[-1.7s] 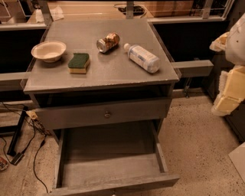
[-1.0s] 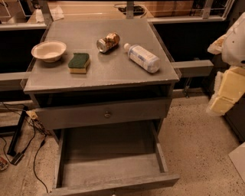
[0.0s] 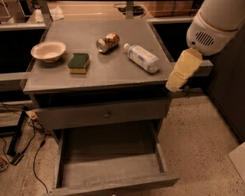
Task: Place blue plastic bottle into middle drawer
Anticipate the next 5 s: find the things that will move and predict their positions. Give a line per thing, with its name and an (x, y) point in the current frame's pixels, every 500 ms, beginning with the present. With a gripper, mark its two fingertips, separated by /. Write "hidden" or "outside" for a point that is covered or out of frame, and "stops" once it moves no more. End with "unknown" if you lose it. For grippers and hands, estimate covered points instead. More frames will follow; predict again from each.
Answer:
robot gripper with yellow fingers: (170, 88)/(193, 40) (162, 82)/(186, 36) (151, 74)/(178, 35) (139, 66)/(168, 34) (127, 57)/(159, 34) (125, 58)/(156, 36) (128, 62)/(156, 41) (131, 64)/(156, 46) (135, 63)/(152, 49) (137, 62)/(149, 52) (139, 61)/(151, 51)

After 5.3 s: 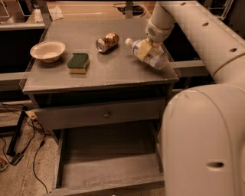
clear plastic bottle with blue label: (148, 54) (154, 55) (157, 60) (166, 69) (168, 73) (160, 82) (148, 93) (144, 100) (145, 101) (131, 112) (125, 118)
robot gripper with yellow fingers: (140, 59)/(152, 49) (146, 60)/(158, 50) (149, 65)/(161, 54) (156, 76)/(169, 63) (158, 80)/(171, 67) (152, 89)/(164, 76) (141, 101)/(153, 87) (138, 109)/(149, 95) (139, 111)/(150, 96) (126, 121)/(136, 107) (120, 126)/(130, 113)

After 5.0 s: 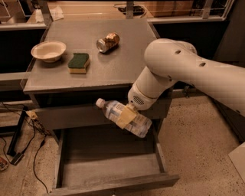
clear plastic bottle with blue label: (125, 118) (117, 129) (113, 135) (112, 141) (114, 149) (114, 155) (113, 155) (111, 154) (111, 155) (112, 156) (111, 154)
robot gripper with yellow fingers: (120, 126)/(130, 113) (112, 137)/(121, 124) (109, 143)/(118, 130) (108, 148)/(117, 136) (109, 157)/(118, 145) (110, 162)/(119, 151) (108, 163)/(118, 152) (106, 161)/(116, 151) (105, 161)/(116, 152) (105, 161)/(116, 152) (105, 159)/(116, 150)

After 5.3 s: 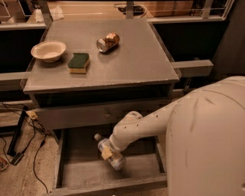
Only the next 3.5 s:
clear plastic bottle with blue label: (111, 152) (113, 154) (115, 158) (118, 162) stops
robot gripper with yellow fingers: (104, 158)/(115, 149) (107, 159)/(118, 151) (109, 163)/(120, 155) (111, 167)/(122, 158) (112, 168)/(123, 159) (112, 168)/(123, 159) (113, 167)/(125, 158) (108, 168)/(131, 159)

